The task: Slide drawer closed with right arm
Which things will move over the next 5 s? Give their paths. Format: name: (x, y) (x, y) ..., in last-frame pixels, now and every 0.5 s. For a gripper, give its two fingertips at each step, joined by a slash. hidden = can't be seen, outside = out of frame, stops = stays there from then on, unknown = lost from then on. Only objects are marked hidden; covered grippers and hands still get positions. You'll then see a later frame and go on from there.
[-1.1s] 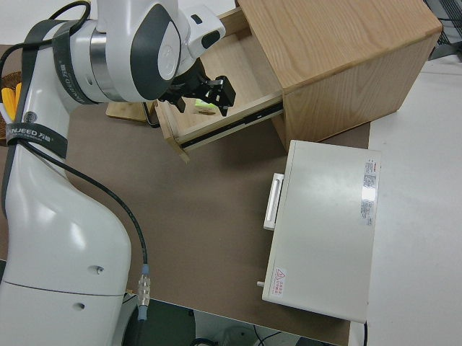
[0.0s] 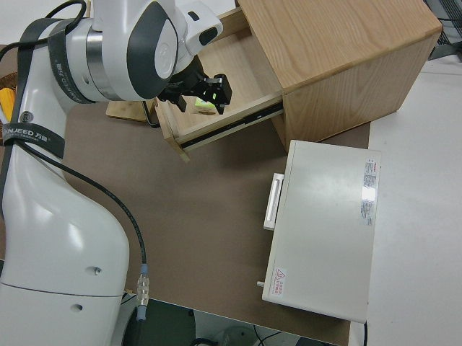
wooden drawer with black handle: (212, 82) (212, 82) (212, 82) (212, 82) (212, 82) (212, 82) (212, 82) (212, 82) (212, 82) (223, 77) (239, 71)
green tissue pack: (208, 97) (208, 97) (208, 97) (208, 97) (208, 97) (208, 97) (208, 97) (208, 97) (208, 97) (220, 92) (236, 85)
black robot gripper: (183, 111)/(221, 114) (189, 111)/(211, 113) (195, 110)/(201, 111) (153, 104)/(158, 105) (127, 102)/(131, 103) (120, 105)/(125, 106) (114, 108)/(118, 109) (115, 111)/(119, 111) (122, 114)/(126, 113) (139, 111)/(143, 110) (160, 106)/(163, 105)

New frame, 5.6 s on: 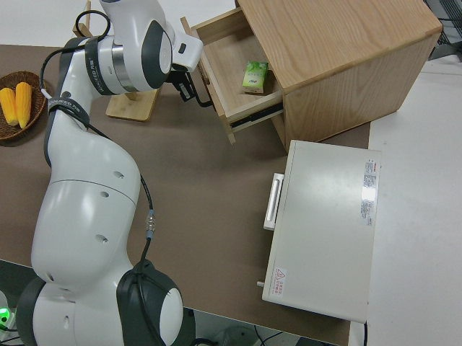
wooden drawer with black handle: (258, 63) (274, 56) (292, 49) (311, 41) (315, 40) stops
green tissue pack: (255, 77) (271, 71) hidden hidden hidden hidden hidden hidden hidden hidden hidden
black robot gripper: (184, 100)/(188, 99) (203, 97)/(206, 96) (222, 94)/(226, 94) (242, 92)/(246, 92) (245, 93)/(249, 92) (233, 94)/(237, 93) (220, 94)/(224, 94) (209, 96)/(212, 95) (208, 109)/(212, 108) (208, 121)/(212, 122) (207, 130)/(212, 131)

